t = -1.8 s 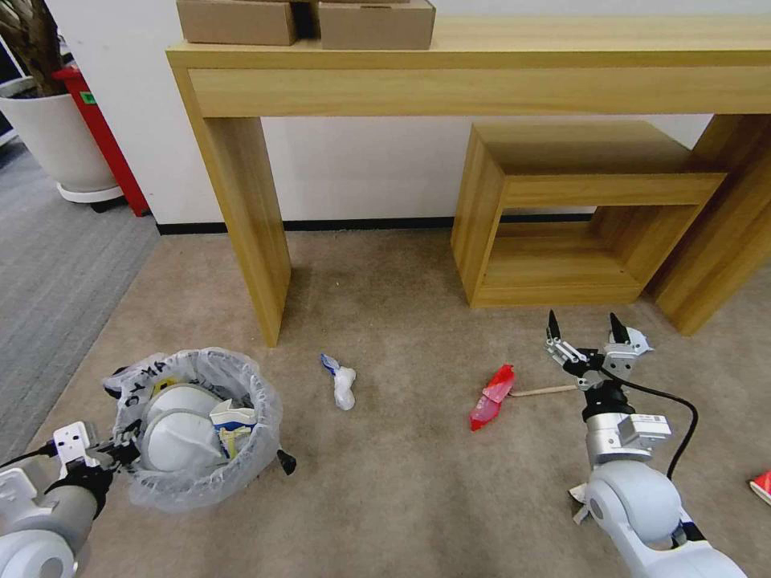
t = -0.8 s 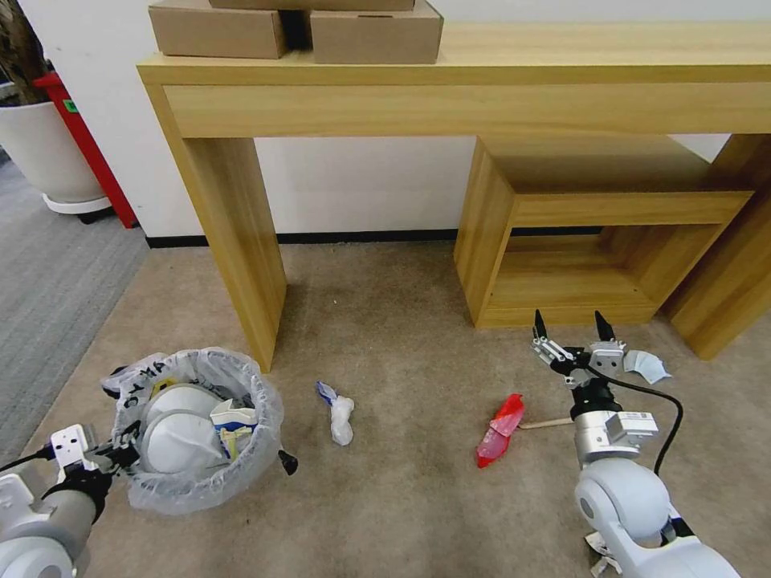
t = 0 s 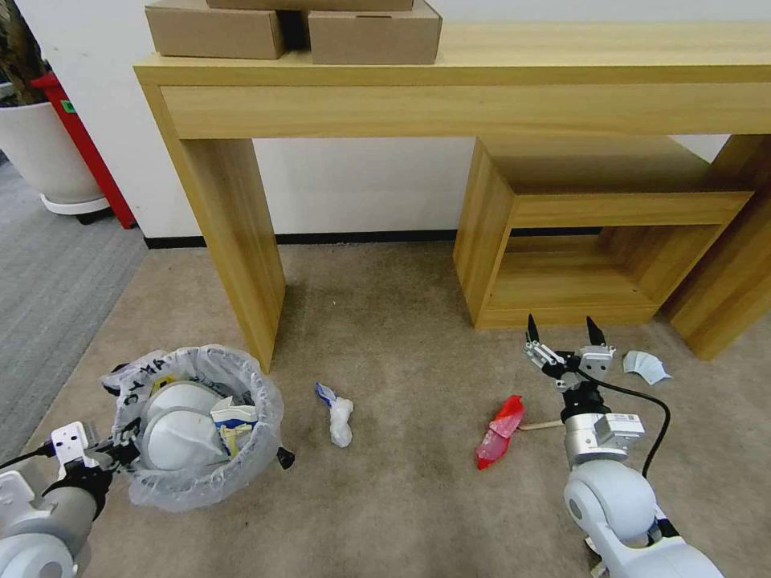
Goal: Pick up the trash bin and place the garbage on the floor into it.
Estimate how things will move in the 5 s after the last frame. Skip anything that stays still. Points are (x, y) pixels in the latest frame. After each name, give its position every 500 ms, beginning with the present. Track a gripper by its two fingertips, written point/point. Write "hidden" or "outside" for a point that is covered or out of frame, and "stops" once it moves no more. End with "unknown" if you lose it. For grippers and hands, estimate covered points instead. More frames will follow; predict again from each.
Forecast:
trash bin with plastic liner: (198, 427) (198, 429) (197, 431) (194, 433) (192, 434) (190, 436) (192, 435) (195, 435) (200, 435) (211, 435) (216, 431)
red plastic wrapper: (500, 431) (503, 442) (505, 450) (505, 450) (505, 450) (505, 450) (507, 449) (506, 444) (488, 384) (392, 295) (262, 320)
white and blue plastic bag: (337, 414) (337, 424) (336, 431) stops
wooden stick: (561, 423) (564, 432) (566, 440) (566, 440) (566, 440) (566, 440) (566, 440) (566, 440) (566, 440) hidden hidden
robot's left gripper: (137, 422)/(138, 421) (137, 423)/(137, 423) (138, 426)/(138, 425) (135, 429)/(135, 429) (134, 433)/(134, 433) (131, 433)/(131, 433) (131, 432)/(132, 432) (134, 432)/(135, 431) (138, 431)/(138, 431) (152, 431)/(152, 431) (157, 426)/(158, 426)
robot's right gripper: (590, 320)/(531, 316) (587, 320)/(529, 316) (564, 369)/(514, 358) (546, 429)/(502, 412) (533, 446)/(491, 429) (528, 449)/(489, 433) (521, 448)/(496, 438) (510, 445)/(507, 444) (494, 384)/(494, 384) (381, 276)/(381, 276) (242, 312)/(241, 312)

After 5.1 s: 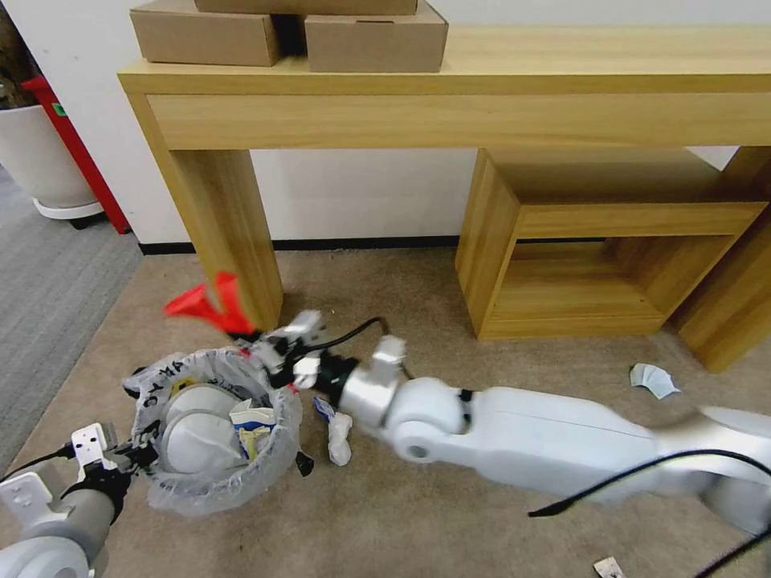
trash bin with plastic liner: (217, 430) (218, 423) (218, 421) (218, 422) (218, 422) (213, 427) (204, 434) (197, 439) (202, 437) (207, 434) (213, 433)
red plastic wrapper: (235, 331) (207, 366) (201, 386) (208, 396) (215, 406) (213, 414) (204, 420) (197, 425) (203, 423) (209, 421) (215, 418)
robot's left gripper: (157, 425)/(158, 424) (159, 417)/(159, 417) (164, 415)/(164, 415) (161, 414)/(162, 414) (160, 418)/(160, 418) (156, 418)/(156, 418) (138, 430)/(139, 430) (137, 440)/(137, 439) (132, 442)/(133, 441) (147, 433)/(148, 433) (157, 430)/(158, 430)
robot's right gripper: (226, 324)/(226, 325) (172, 370)/(172, 371) (194, 378)/(192, 380) (203, 371)/(182, 393) (218, 358)/(174, 404) (256, 296)/(205, 330) (348, 243)/(301, 261) (430, 244)/(384, 255) (409, 330)/(367, 334) (397, 406)/(354, 413) (371, 434)/(329, 446)

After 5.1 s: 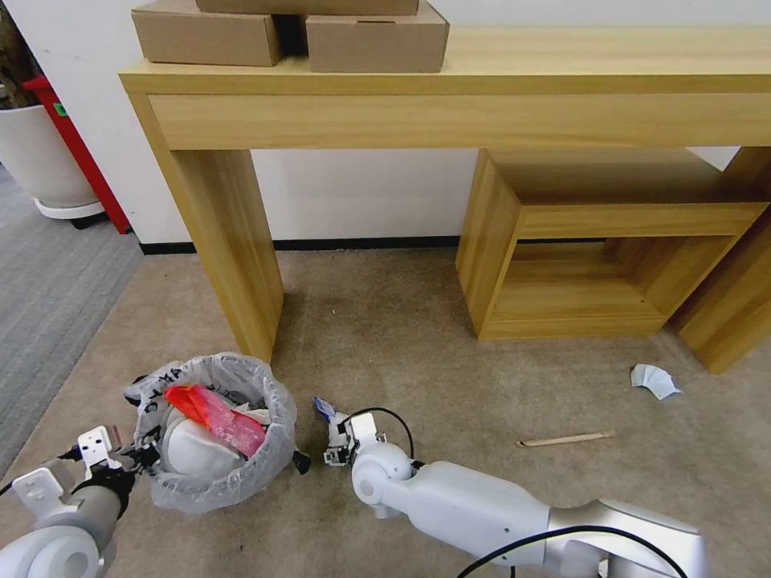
trash bin with plastic liner: (214, 432) (219, 421) (223, 420) (221, 419) (219, 420) (218, 418) stops
red plastic wrapper: (217, 418) (220, 409) (224, 408) (221, 407) (221, 408) (220, 405) (216, 400) stops
white and blue plastic bag: (336, 431) (336, 431) (336, 431) (335, 426) (339, 394) (325, 324) (239, 329) (220, 379) (216, 384) (224, 385) (226, 380)
robot's left gripper: (158, 430)/(158, 429) (163, 420)/(163, 420) (166, 417)/(166, 417) (163, 416)/(164, 416) (162, 418)/(163, 418) (159, 417)/(160, 416) (156, 410)/(157, 410) stops
robot's right gripper: (370, 435)/(329, 447) (362, 438)/(323, 451) (348, 437)/(321, 447) (343, 441)/(338, 443) (338, 410)/(338, 410) (329, 331)/(328, 331) (244, 367)/(244, 368) (232, 409)/(232, 410) (230, 411)/(230, 411) (242, 412)/(232, 418) (258, 396)/(215, 423)

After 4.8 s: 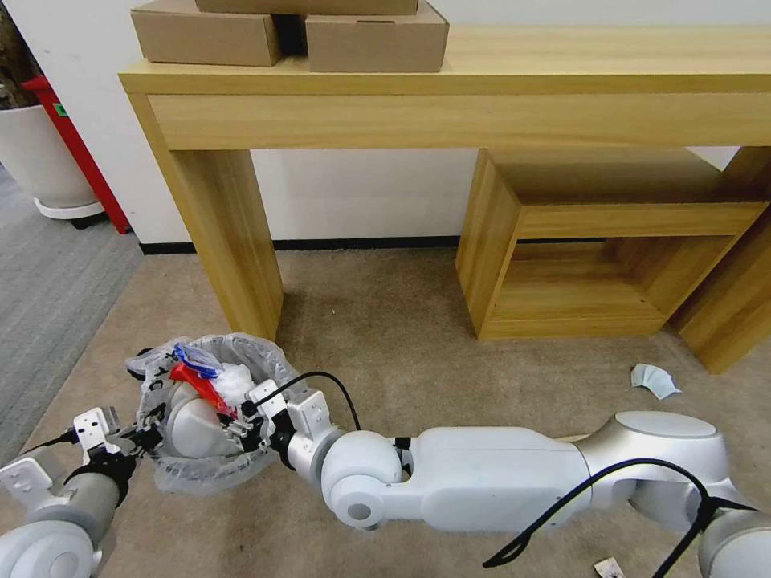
trash bin with plastic liner: (219, 413) (219, 413) (219, 415) (215, 422) (212, 424) (213, 421) (218, 425) (231, 420) (239, 419) (234, 422) (230, 424)
white and blue plastic bag: (225, 380) (226, 380) (230, 384) (244, 398) (241, 401) (246, 402) (248, 407) (261, 403) (269, 402) (264, 406) (260, 408)
wooden stick: (566, 440) (566, 440) (566, 440) (566, 440) (566, 440) (566, 440) (566, 440) (566, 440) (566, 440) (553, 432) (523, 418)
robot's left gripper: (162, 407)/(163, 407) (162, 410)/(163, 409) (161, 413)/(162, 412) (158, 420)/(158, 420) (152, 422)/(153, 421) (153, 417)/(154, 416) (160, 417)/(161, 417) (172, 412)/(172, 411) (178, 407)/(179, 407) (172, 408)/(173, 408) (169, 411)/(170, 411)
robot's right gripper: (246, 399)/(218, 416) (271, 392)/(216, 428) (251, 387)/(194, 427) (266, 381)/(211, 420) (251, 333)/(192, 369) (409, 214)/(358, 220) (551, 241)/(500, 234) (600, 276)/(543, 266) (637, 289)/(576, 275) (630, 302)/(571, 286) (627, 306)/(569, 290)

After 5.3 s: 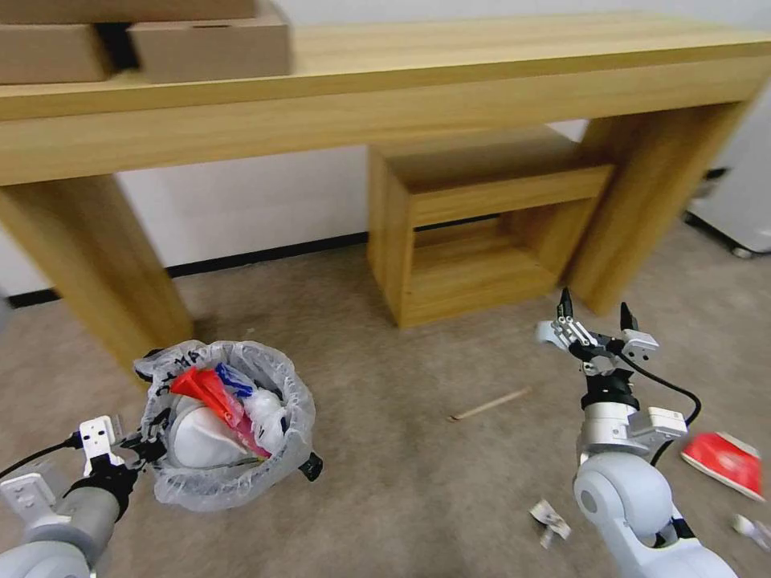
trash bin with plastic liner: (228, 424) (224, 427) (217, 423) (205, 424) (198, 428) (199, 426) (201, 425) (204, 428) (206, 431) (209, 435) (210, 442)
red plastic wrapper: (220, 408) (218, 411) (210, 408) (198, 407) (190, 411) (191, 410) (194, 408) (197, 412) (200, 415) (202, 419) (203, 425)
white and blue plastic bag: (259, 408) (255, 411) (247, 407) (236, 406) (229, 410) (230, 409) (233, 408) (234, 411) (236, 414) (238, 418) (239, 424)
wooden stick: (490, 405) (419, 389) (382, 387) (375, 387) (375, 389) (375, 396) (375, 403) (375, 408) (376, 413) stops
robot's left gripper: (167, 412)/(168, 412) (163, 415)/(164, 415) (156, 411)/(157, 411) (140, 417)/(141, 417) (135, 422)/(136, 422) (137, 420)/(137, 420) (140, 419)/(140, 419) (142, 421)/(142, 421) (147, 424)/(147, 424) (152, 434)/(152, 433) (151, 438)/(151, 437)
robot's right gripper: (626, 306)/(568, 291) (621, 309)/(563, 293) (609, 311)/(553, 297) (601, 315)/(544, 303) (597, 315)/(540, 305) (592, 320)/(536, 309) (589, 318)/(533, 308) (587, 320)/(532, 309) (559, 328)/(511, 312) (497, 360)/(459, 338) (450, 382)/(416, 360)

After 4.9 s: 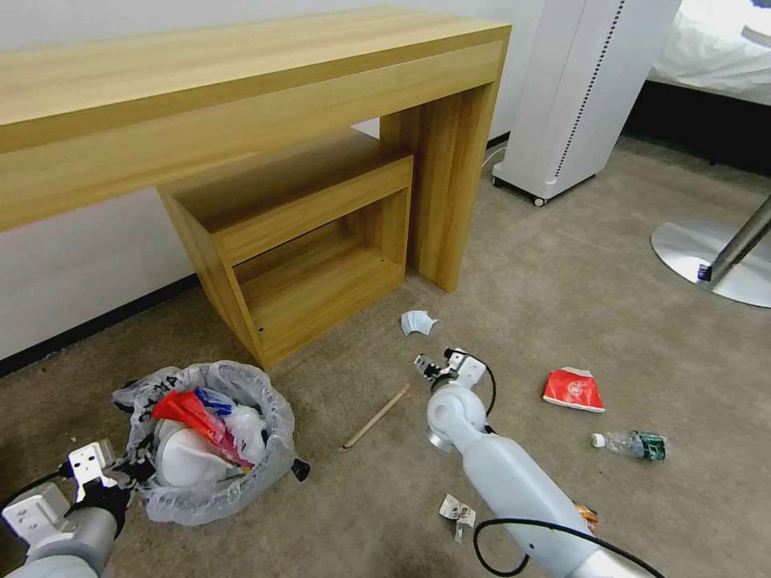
wooden stick: (376, 417) (376, 417) (376, 417) (376, 417) (376, 417) (376, 417) (377, 418) (379, 420) (380, 418) (382, 380) (358, 293)
robot's left gripper: (151, 438)/(151, 438) (154, 438)/(154, 438) (154, 438)/(155, 438) (154, 437)/(155, 437) (157, 435)/(158, 435) (159, 432)/(159, 432) (160, 430)/(161, 429) stops
robot's right gripper: (455, 378)/(421, 356) (416, 415)/(381, 395) (392, 431)/(357, 412) (395, 430)/(365, 415) (395, 422)/(370, 412) (394, 419)/(374, 411) (390, 418)/(377, 414) (384, 419)/(379, 418) (373, 417)/(373, 417) (387, 384)/(387, 384) (325, 285)/(325, 285)

